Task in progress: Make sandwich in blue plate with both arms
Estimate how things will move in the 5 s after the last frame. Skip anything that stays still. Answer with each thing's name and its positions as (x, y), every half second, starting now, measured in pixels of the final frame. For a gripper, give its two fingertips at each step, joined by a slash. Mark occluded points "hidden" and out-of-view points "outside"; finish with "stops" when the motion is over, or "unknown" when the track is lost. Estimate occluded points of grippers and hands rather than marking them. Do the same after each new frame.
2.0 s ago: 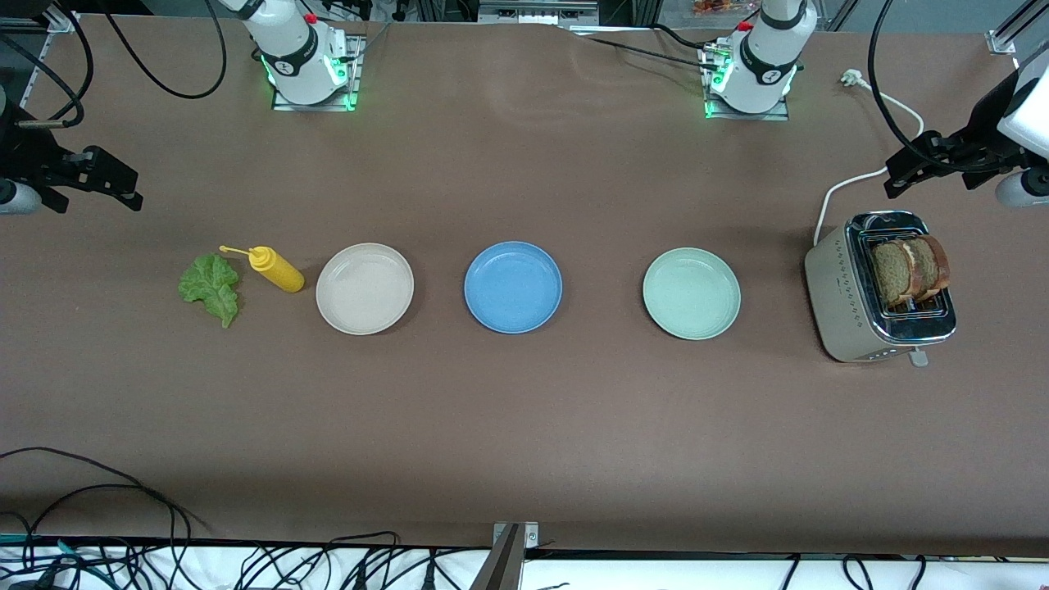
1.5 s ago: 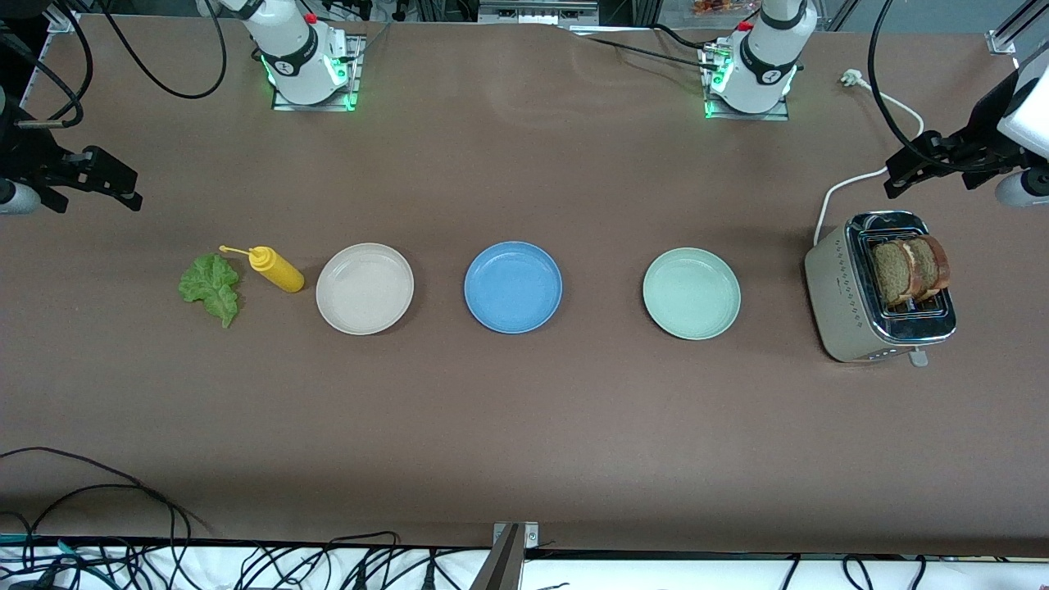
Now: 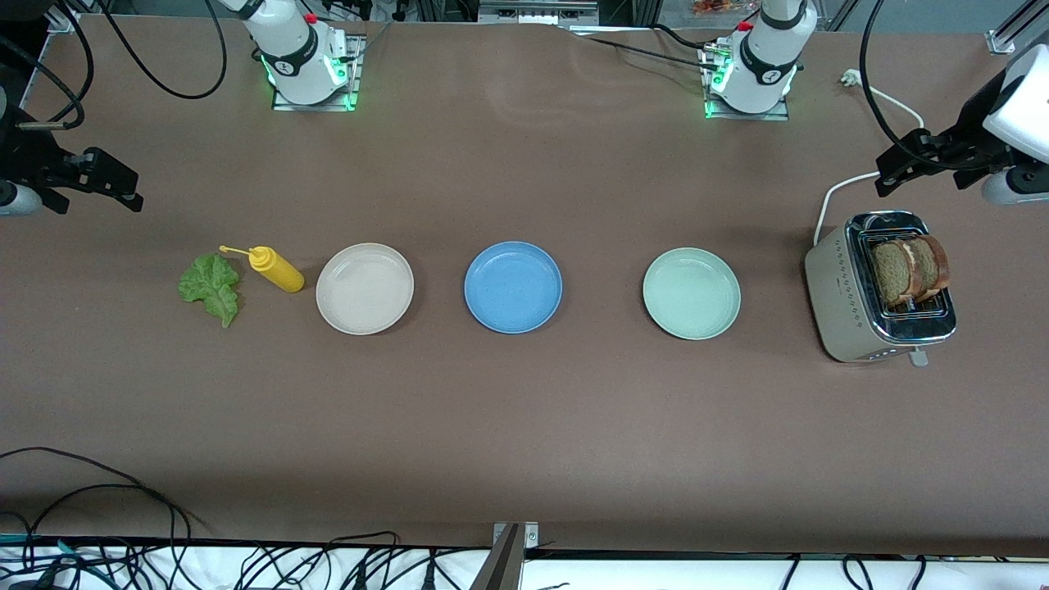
robot's left gripper: (880, 189)/(953, 182) (869, 191)/(942, 186) (857, 222)/(923, 216) (894, 210)/(966, 200) (911, 233)/(978, 224) (899, 253)/(960, 243) (901, 263)/(960, 255) (898, 255)/(959, 247) (898, 247)/(961, 239) (897, 247)/(960, 239) (891, 256)/(950, 247)

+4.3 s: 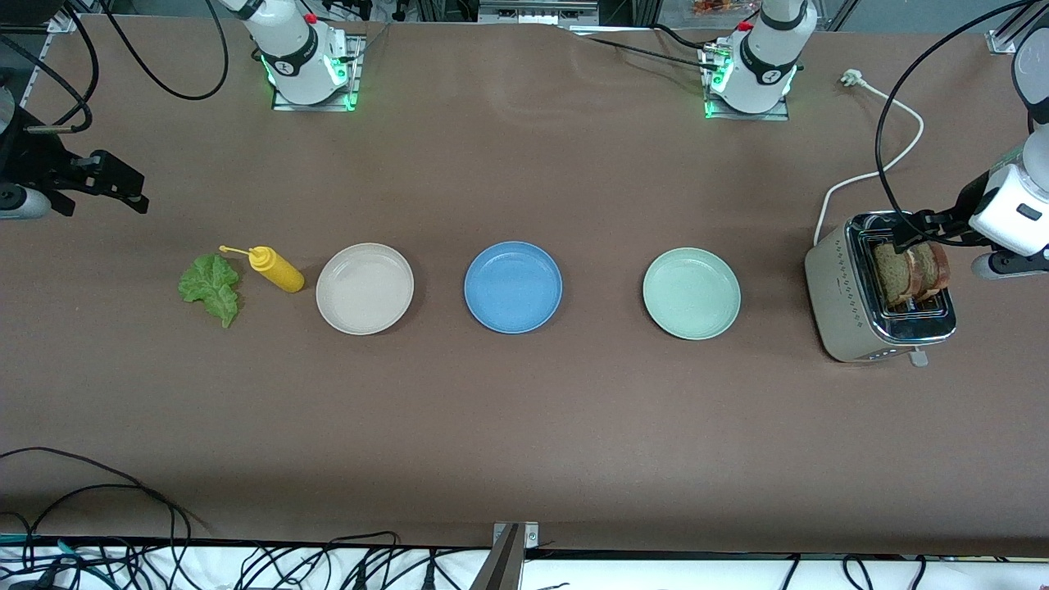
slice of brown bread: (887, 275) (887, 275) (887, 275) (887, 275) (887, 275) (887, 275) (887, 275) (890, 276) (894, 280) (860, 283) (790, 282)
robot's left gripper: (898, 247)/(961, 239) (894, 249)/(955, 241) (890, 267)/(947, 257) (878, 277)/(931, 267) (879, 275)/(918, 267) (876, 270)/(913, 262) (888, 267)/(896, 265) (897, 269)/(904, 268) (918, 261)/(923, 261) (894, 264)/(900, 264) (807, 260)/(811, 260)

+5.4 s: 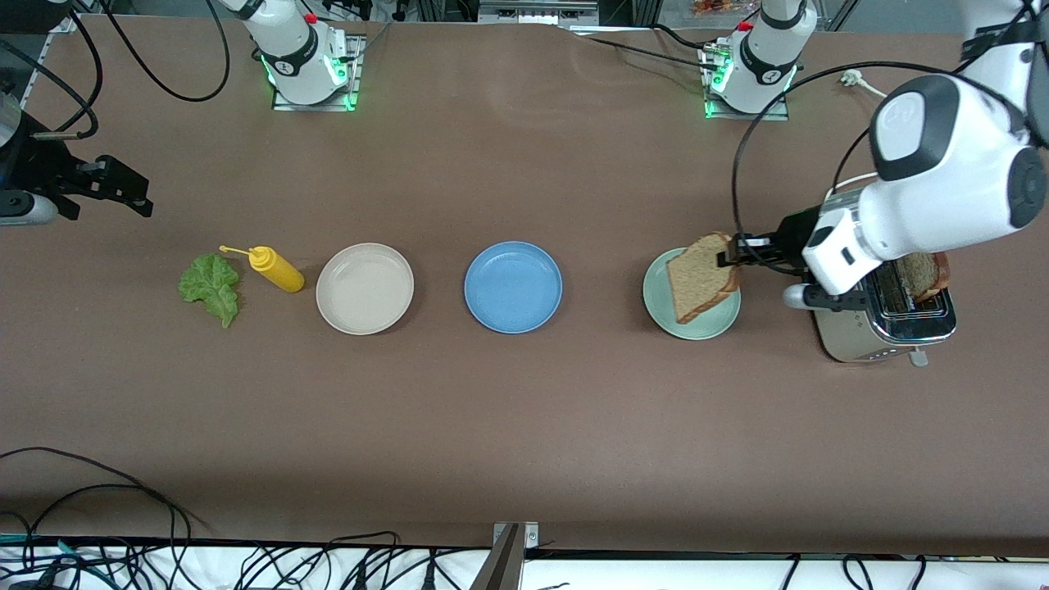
slice of brown bread: (701, 277) (624, 278) (546, 278) (480, 280) (485, 285) (489, 288) (498, 293) (510, 295) (516, 297) stops
robot's left gripper: (722, 259)/(726, 260) (615, 268)/(619, 268) (530, 270)/(533, 269) (483, 261)/(487, 260) (490, 267)/(494, 266) (494, 268)/(498, 268) (508, 279)/(514, 277) (512, 285)/(530, 281) (519, 298)/(558, 287) (578, 328)/(615, 311) (675, 336)/(715, 317)
robot's right gripper: (79, 214)/(146, 211) (79, 214)/(146, 212) (79, 214)/(147, 212) (79, 214)/(146, 212) (79, 214)/(146, 212) (81, 217)/(147, 215) (80, 217)/(147, 215) (79, 217)/(147, 215) (79, 217)/(147, 215) (80, 217)/(147, 215) (113, 231)/(178, 225)

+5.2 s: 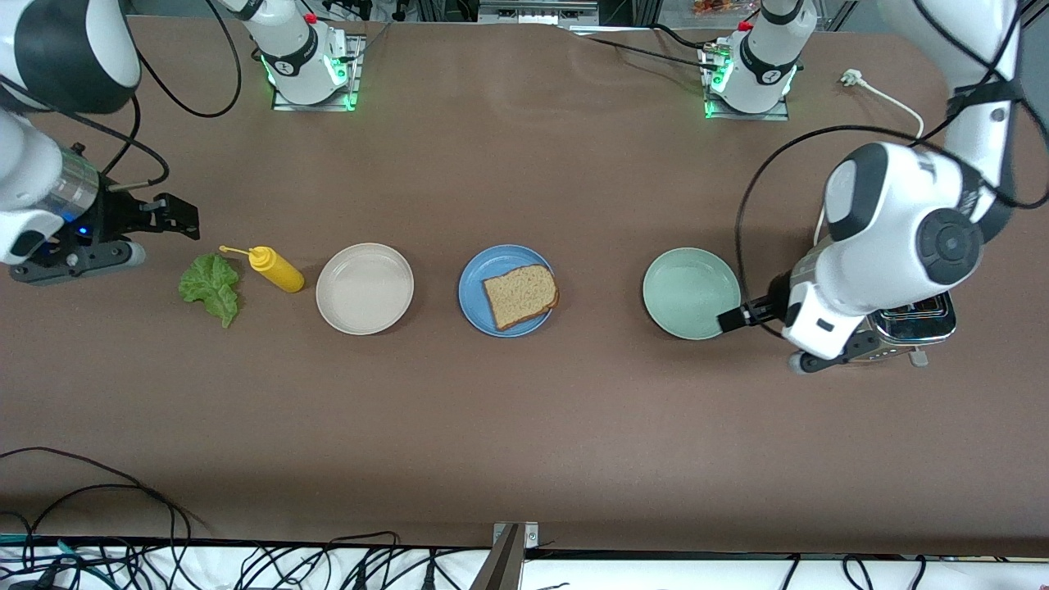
green lettuce leaf: (211, 287) (211, 287) (211, 287) (212, 287) (214, 287) (199, 295) (167, 281) (193, 249) (318, 233) (416, 257) (505, 282)
robot's left gripper: (716, 325)/(762, 309) (798, 292)/(856, 285) (853, 265)/(916, 260) (854, 257)/(917, 252) (852, 252)/(915, 247) (865, 251)/(928, 245) (876, 249)/(939, 242) (893, 250)/(957, 242) stops
robot's right gripper: (130, 244)/(192, 233) (132, 282)/(184, 262) (150, 305)/(189, 281) (191, 304)/(220, 279) (208, 301)/(220, 289) (195, 302)/(197, 300) (159, 289)/(161, 288) (181, 258)/(182, 256) (312, 244)/(314, 243) (434, 267)/(436, 266) (504, 286)/(506, 285)

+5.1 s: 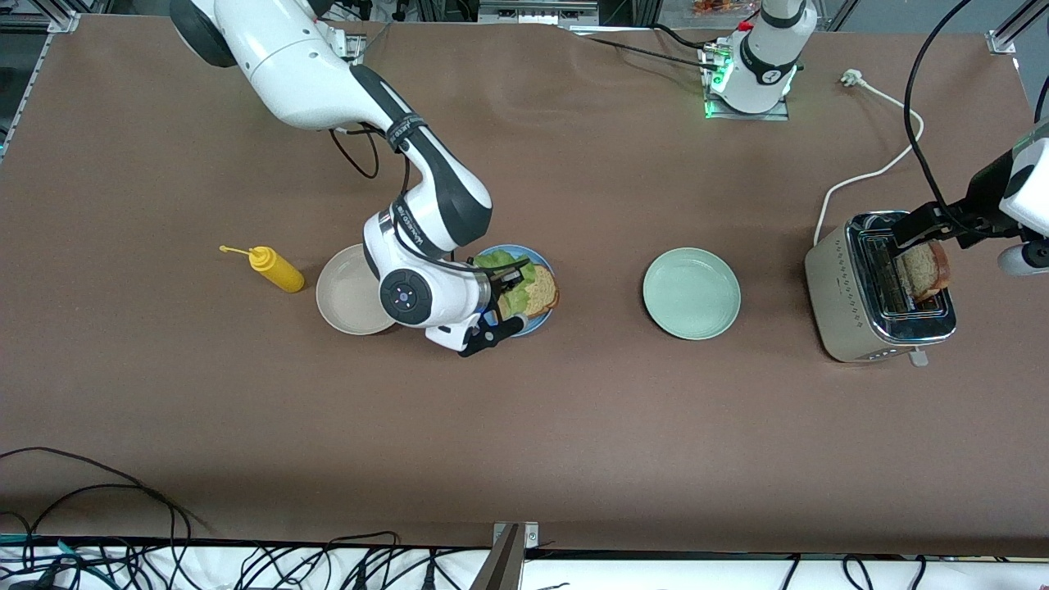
green lettuce leaf: (505, 284) (512, 304) stops
robot's left gripper: (893, 250)/(957, 242) (893, 250)/(957, 242) (893, 250)/(957, 242) (891, 250)/(955, 242) (892, 250)/(956, 242) (892, 250)/(956, 242) (909, 244)/(974, 235) (938, 246)/(1001, 232) (917, 254)/(978, 242) (899, 254)/(961, 245) (900, 254)/(962, 245)
robot's right gripper: (504, 288)/(506, 287) (505, 319)/(522, 310) (480, 338)/(518, 312) (414, 329)/(455, 302) (336, 298)/(381, 269) (243, 284)/(280, 246) (191, 308)/(213, 264) (223, 326)/(227, 282) (264, 315)/(258, 272) (284, 294)/(273, 252) (290, 277)/(277, 237)

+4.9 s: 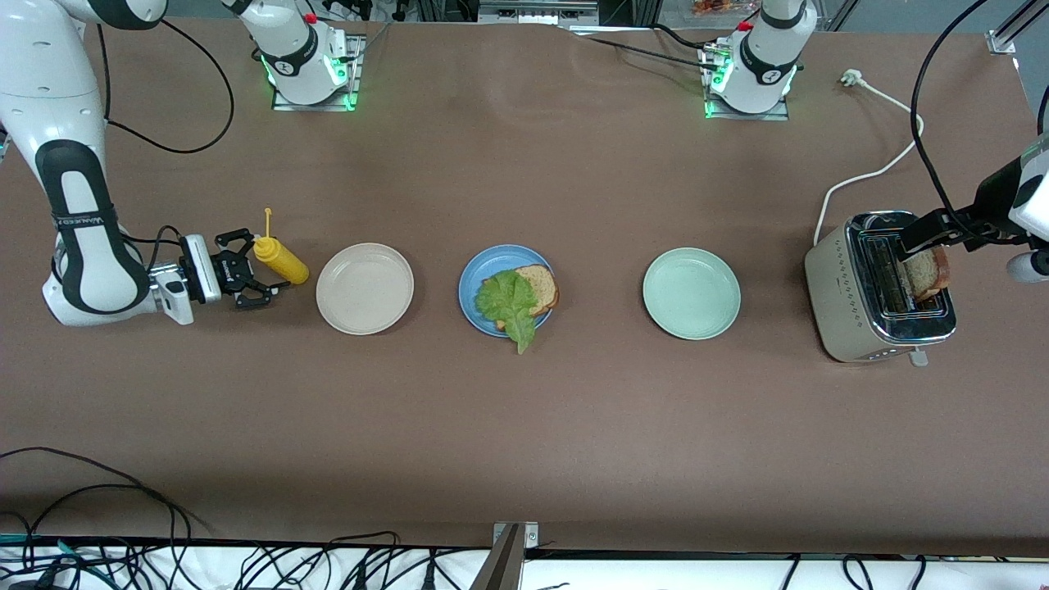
yellow mustard bottle: (280, 259) (280, 254) (273, 259) (276, 263) (312, 277) (348, 291) (379, 304) (403, 302) (418, 297) (413, 296) (397, 291)
robot's right gripper: (288, 281)/(276, 241) (293, 267)/(285, 243) (283, 264)/(280, 254) (279, 265)/(278, 253) (305, 287)/(308, 274) (365, 305)/(368, 292) (386, 317)/(387, 305) (415, 314)/(412, 303) (426, 307)/(422, 297) (425, 302)/(423, 292) (403, 287)/(404, 276)

